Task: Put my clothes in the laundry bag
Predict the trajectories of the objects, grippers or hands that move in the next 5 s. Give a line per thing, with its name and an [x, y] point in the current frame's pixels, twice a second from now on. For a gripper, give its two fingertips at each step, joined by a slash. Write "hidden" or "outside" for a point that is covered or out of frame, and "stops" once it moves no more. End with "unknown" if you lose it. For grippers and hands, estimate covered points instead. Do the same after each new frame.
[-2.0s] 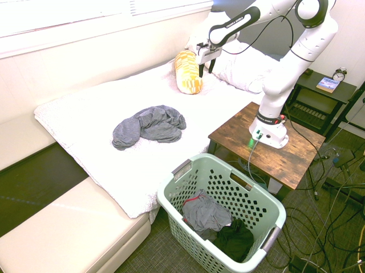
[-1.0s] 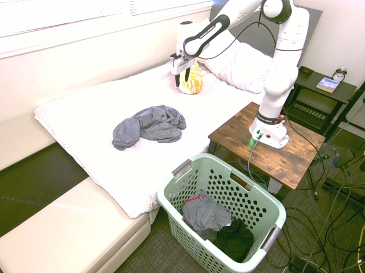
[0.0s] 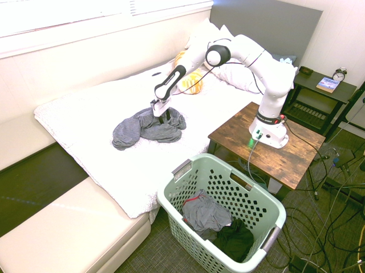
gray long-sleeve shirt: [149, 126] [149, 127] [149, 127] [149, 127] [150, 127] [154, 130] [157, 132] [164, 138] [180, 151] [194, 164] [187, 174]
robot gripper: [163, 125]/[169, 119] [164, 126]/[170, 120] [165, 126]/[169, 121] [166, 125]/[168, 122] [167, 124]/[169, 122] [170, 122]/[172, 121] [173, 121]/[174, 119] [185, 126]/[186, 124] [215, 145]/[215, 142] [242, 163]/[242, 159] [223, 156]/[224, 146]

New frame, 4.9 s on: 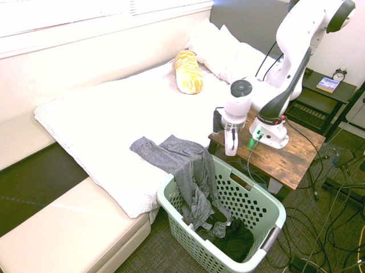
gray long-sleeve shirt: [187, 174] [187, 174] [187, 174] [187, 174] [187, 174] [187, 174] [187, 174] [187, 174] [187, 173] [190, 177] [195, 183]
robot gripper: [230, 160]/[231, 149] [179, 133]/[182, 123] [173, 140]/[177, 130] [171, 149]/[175, 139] [169, 156]/[173, 147] [168, 157]/[172, 149] [168, 157]/[171, 151] [170, 156]/[171, 154] [169, 151]/[170, 150] [178, 153]/[179, 150] [194, 160]/[195, 157]

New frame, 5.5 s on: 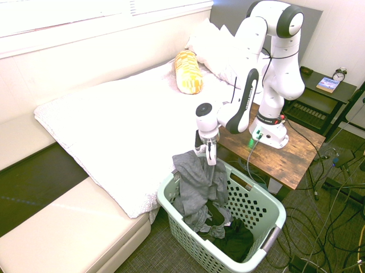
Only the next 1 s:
gray long-sleeve shirt: [200, 190] [201, 204] [201, 205]
robot gripper: [212, 168]/[212, 163] [199, 146]/[202, 137] [192, 103]/[198, 95]

